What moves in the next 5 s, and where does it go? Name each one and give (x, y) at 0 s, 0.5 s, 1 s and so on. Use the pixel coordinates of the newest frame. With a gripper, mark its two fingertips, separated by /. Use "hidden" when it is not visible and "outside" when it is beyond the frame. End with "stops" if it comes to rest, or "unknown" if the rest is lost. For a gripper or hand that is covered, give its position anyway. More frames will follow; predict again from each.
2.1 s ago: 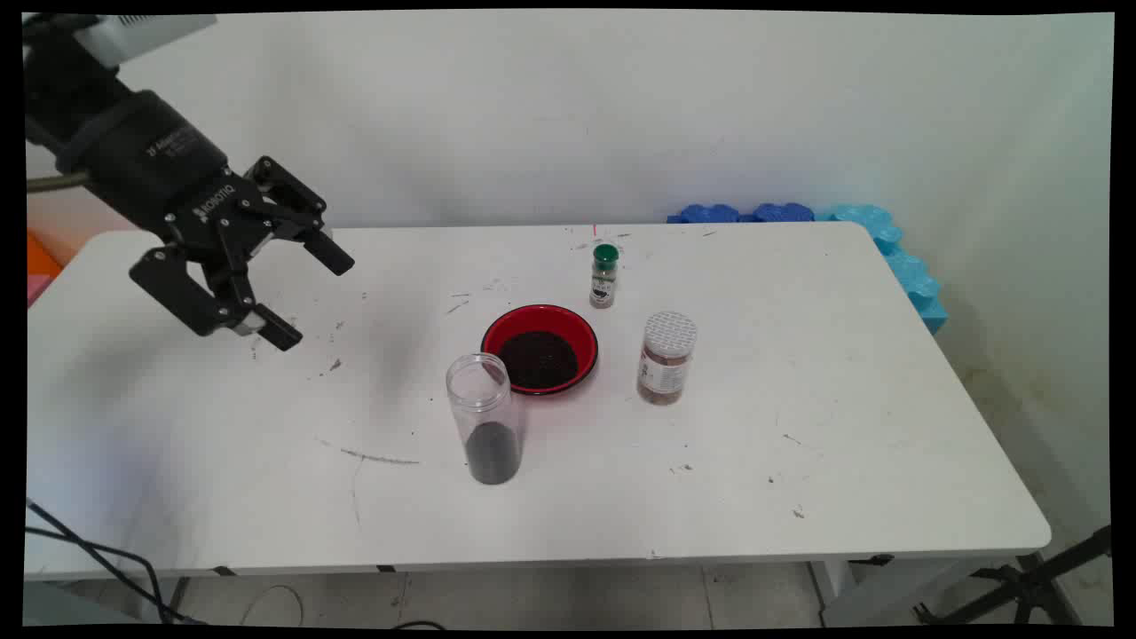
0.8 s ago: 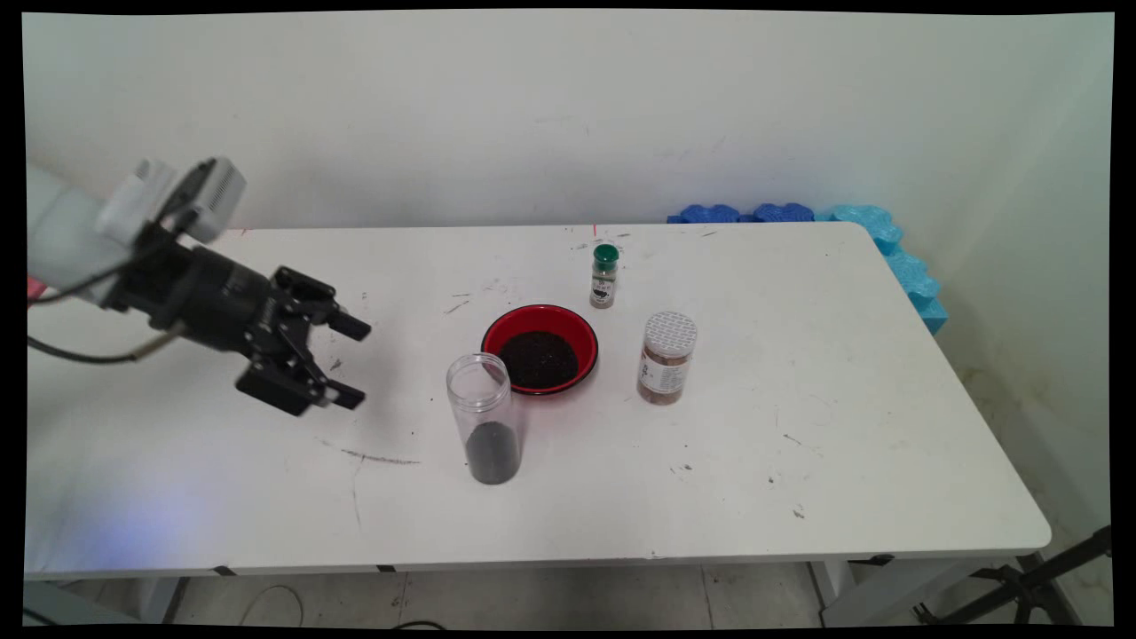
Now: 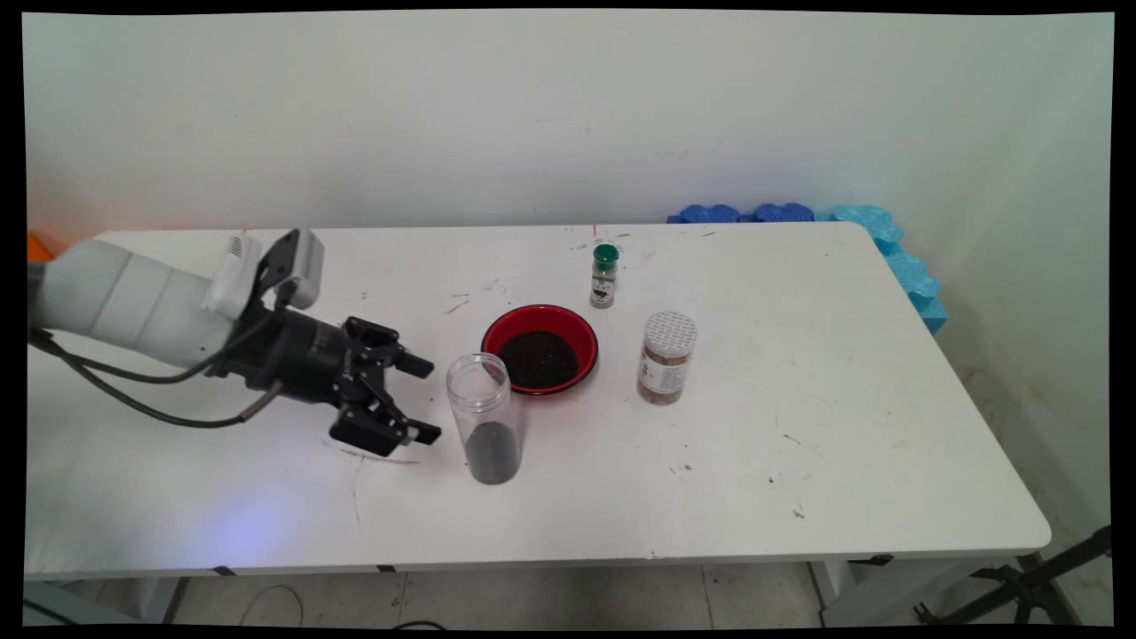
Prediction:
tall clear plastic jar: (485, 419) (485, 419) (485, 419) (487, 420) (488, 420) (478, 417) (477, 406) (491, 392) (504, 375) (509, 371) (514, 368)
black two-finger gripper: (437, 435)/(430, 371) (465, 440)/(455, 374) (481, 440)/(470, 376) (490, 437)/(480, 381) (495, 433)/(487, 386) (485, 429)/(478, 381) (483, 415)/(478, 368) (498, 398)/(495, 358) (515, 374)/(510, 349) (523, 359)/(516, 350) (530, 345)/(515, 351)

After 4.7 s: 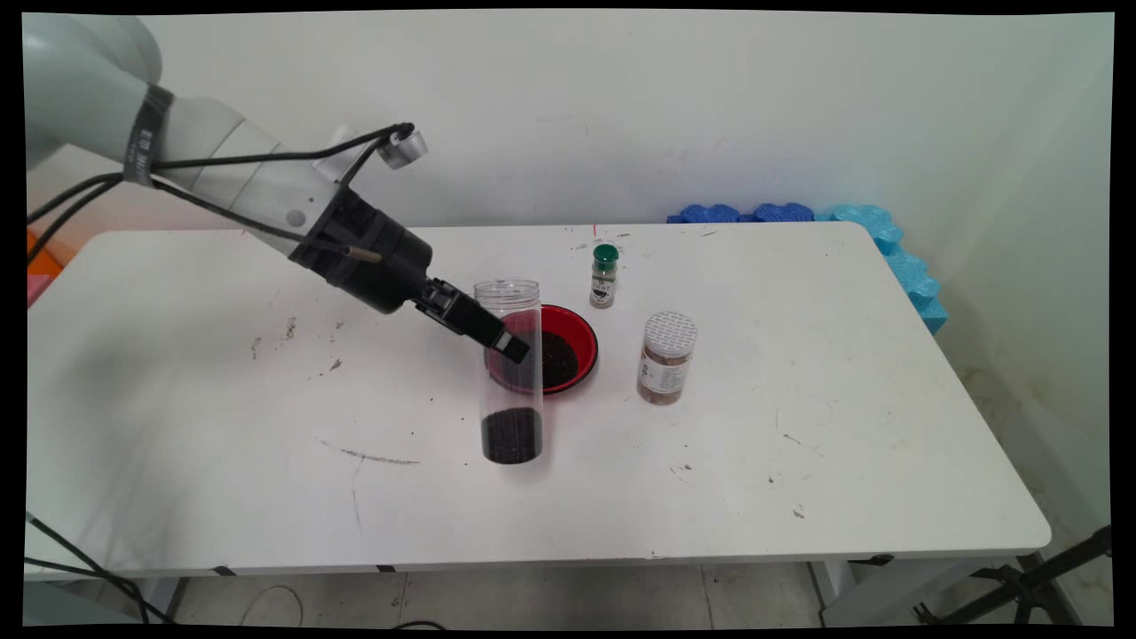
tall clear plastic jar: (509, 371) (518, 366) (520, 365) (523, 361) (526, 354) (530, 347) (539, 338) (551, 327) (564, 319) (573, 315) (577, 303)
black two-finger gripper: (525, 355)/(518, 353) (534, 337)/(512, 350) (532, 324)/(506, 349) (531, 314)/(502, 348) (532, 307)/(502, 348) (532, 300)/(502, 348) (537, 293)/(508, 345) (543, 286)/(516, 341) (554, 282)/(529, 337) (559, 277)/(536, 331) (561, 269)/(542, 322)

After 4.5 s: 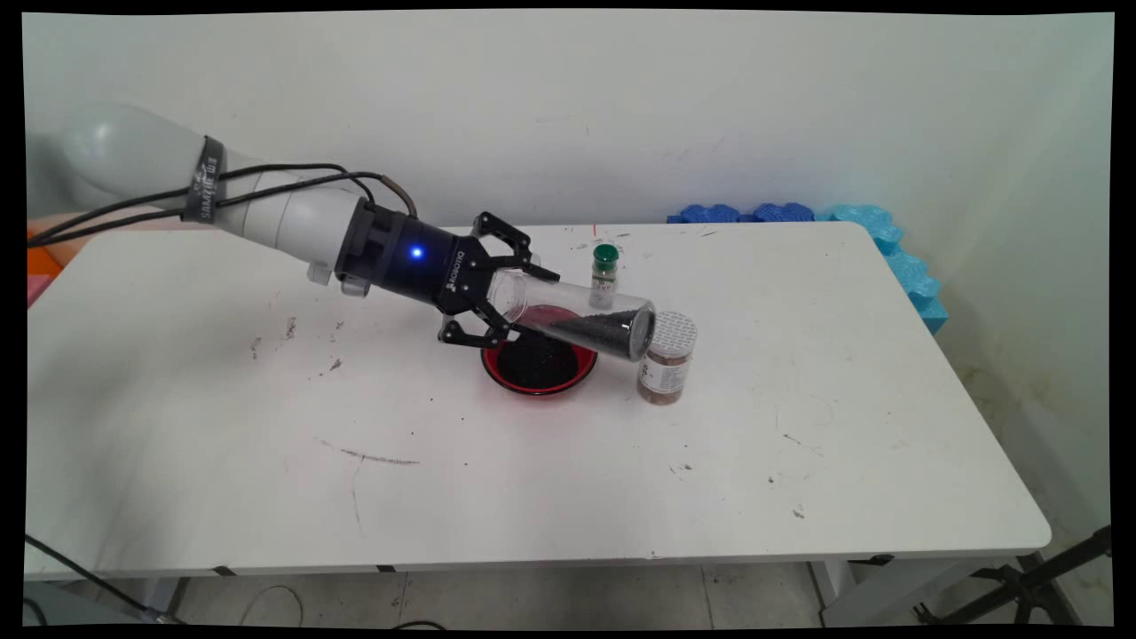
tall clear plastic jar: (573, 314) (578, 302) (582, 291) (580, 286) (575, 286) (572, 286) (582, 289) (592, 291) (602, 289) (611, 282) (621, 273)
black two-finger gripper: (559, 277)/(536, 330) (561, 268)/(542, 321) (562, 259)/(548, 312) (559, 258)/(549, 310) (553, 262)/(548, 312) (550, 265)/(549, 315) (560, 268)/(560, 316) (569, 271)/(571, 318) (579, 270)/(580, 316) (586, 264)/(591, 309) (594, 258)/(602, 301)

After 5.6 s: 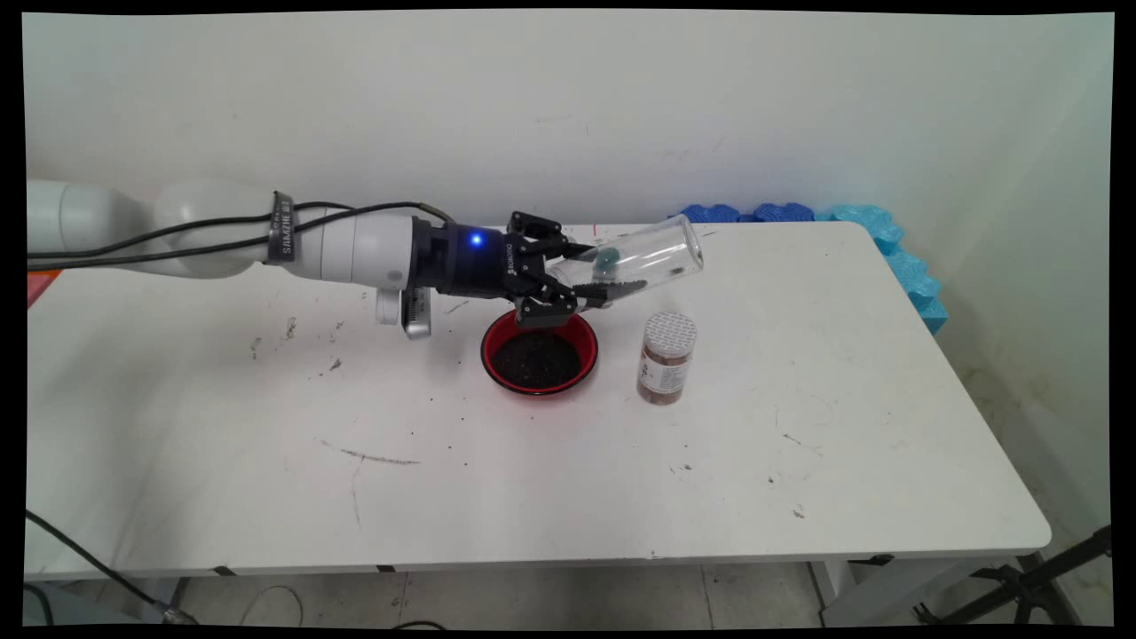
tall clear plastic jar: (625, 266) (625, 255) (625, 241) (625, 234) (623, 233) (617, 240) (609, 247) (596, 251) (584, 256) (570, 275) (557, 297)
black two-finger gripper: (595, 250)/(607, 295) (596, 242)/(609, 286) (596, 231)/(609, 275) (596, 222)/(609, 268) (595, 220)/(605, 268) (591, 223)/(597, 273) (587, 220)/(585, 274) (581, 214)/(570, 272) (575, 209)/(554, 270) (568, 220)/(538, 275) (561, 241)/(529, 282)

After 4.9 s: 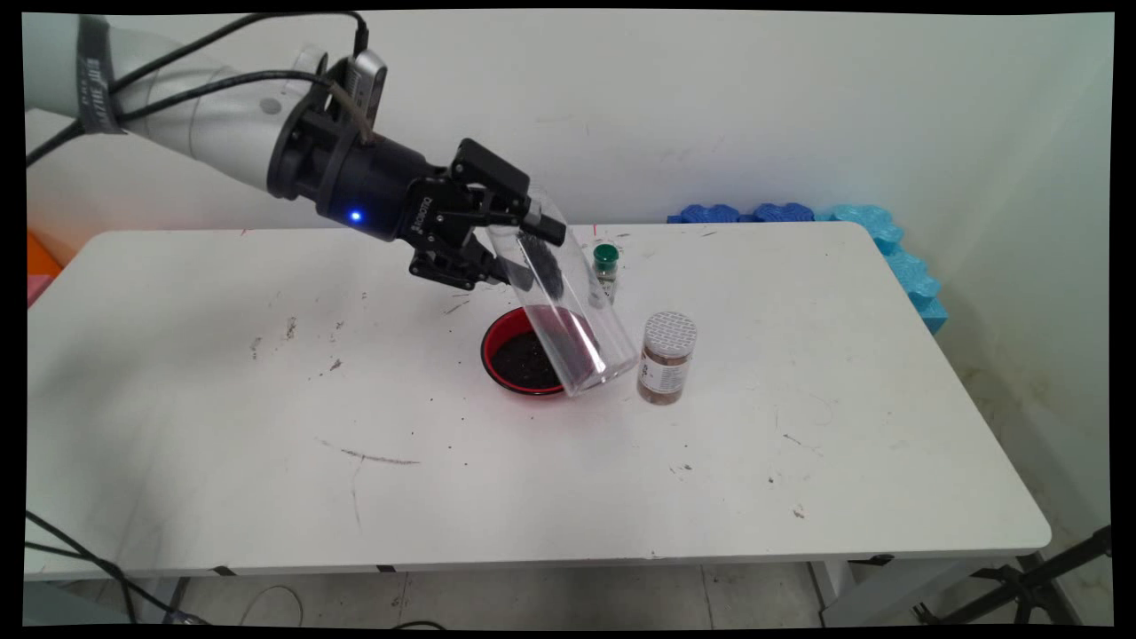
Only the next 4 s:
tall clear plastic jar: (559, 295) (544, 309) (534, 318) (522, 327) (520, 355) (522, 383) (522, 410) (522, 417) (522, 423)
black two-finger gripper: (563, 236)/(529, 280) (553, 273)/(528, 290) (545, 298)/(536, 298) (528, 331)/(525, 293) (522, 371)/(524, 321) (525, 401)/(523, 351) (524, 426)/(522, 378) (524, 434)/(521, 385) (525, 442)/(520, 393)

